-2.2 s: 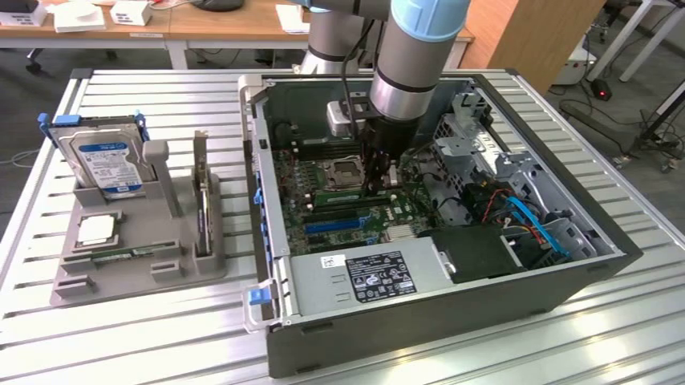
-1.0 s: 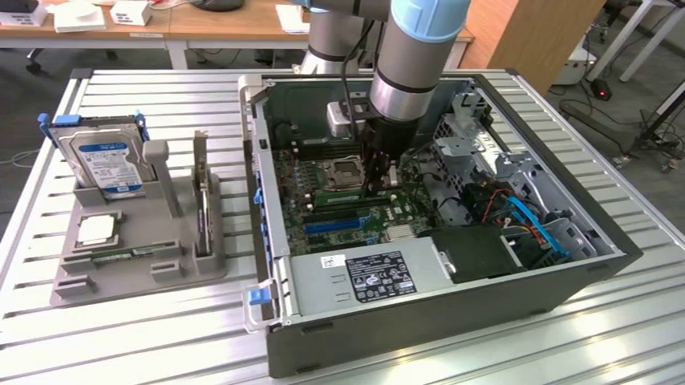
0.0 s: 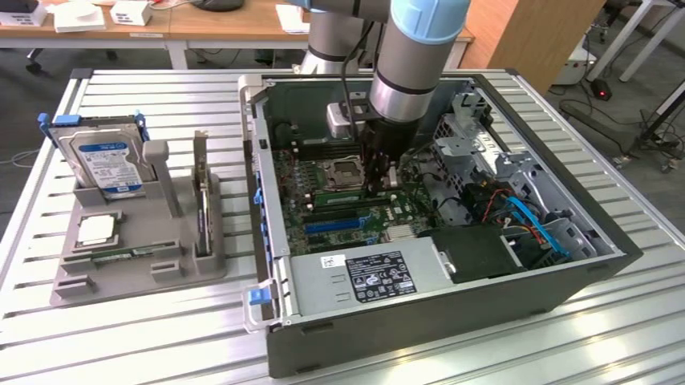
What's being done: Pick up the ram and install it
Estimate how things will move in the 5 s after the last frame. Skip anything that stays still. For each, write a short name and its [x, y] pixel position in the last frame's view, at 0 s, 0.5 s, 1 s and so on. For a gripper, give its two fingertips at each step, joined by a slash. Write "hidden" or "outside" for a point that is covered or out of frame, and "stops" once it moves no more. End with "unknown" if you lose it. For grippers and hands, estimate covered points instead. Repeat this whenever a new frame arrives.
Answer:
gripper: [368, 194]/[368, 195] [368, 195]/[368, 195] [367, 194]/[368, 198] [366, 193]/[369, 199] [367, 191]/[369, 198] [368, 187]/[371, 193] [369, 182]/[372, 188] [371, 178]/[373, 184] stops

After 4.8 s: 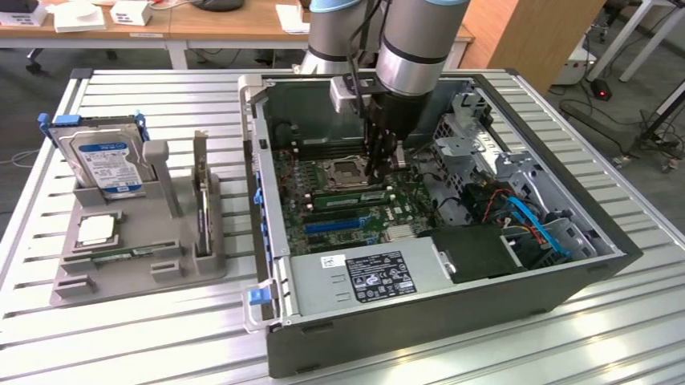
gripper: [371, 175]/[374, 182] [371, 175]/[374, 182] [372, 177]/[373, 180] [373, 179]/[373, 179] [373, 179]/[373, 179] [375, 178]/[375, 178] [380, 178]/[380, 178] [385, 177]/[385, 177] [390, 177]/[390, 177] stops

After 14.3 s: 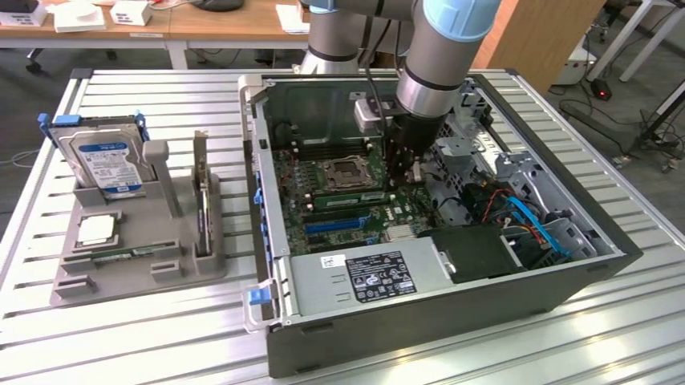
gripper: [389, 189]/[389, 189] [389, 190]/[389, 190] [389, 190]/[389, 190] [389, 190]/[389, 190] [389, 190]/[389, 190] [390, 187]/[390, 187] [390, 185]/[390, 185] [390, 185]/[390, 185] [382, 185]/[382, 185] [370, 187]/[370, 187] [357, 188]/[357, 188]

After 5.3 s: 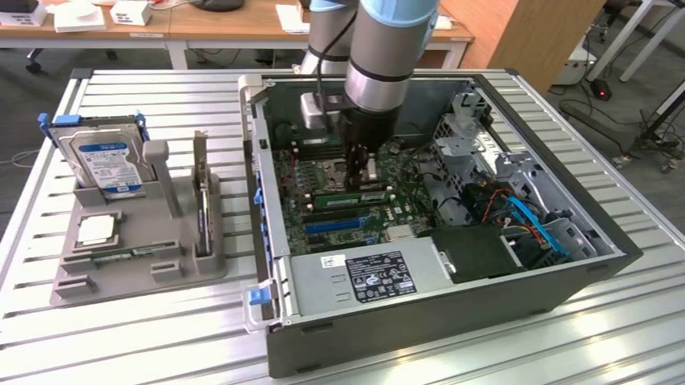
gripper: [350, 189]/[350, 189] [339, 190]/[339, 190] [329, 191]/[329, 191] [327, 191]/[327, 191] [325, 191]/[325, 191] [323, 191]/[323, 191] stops

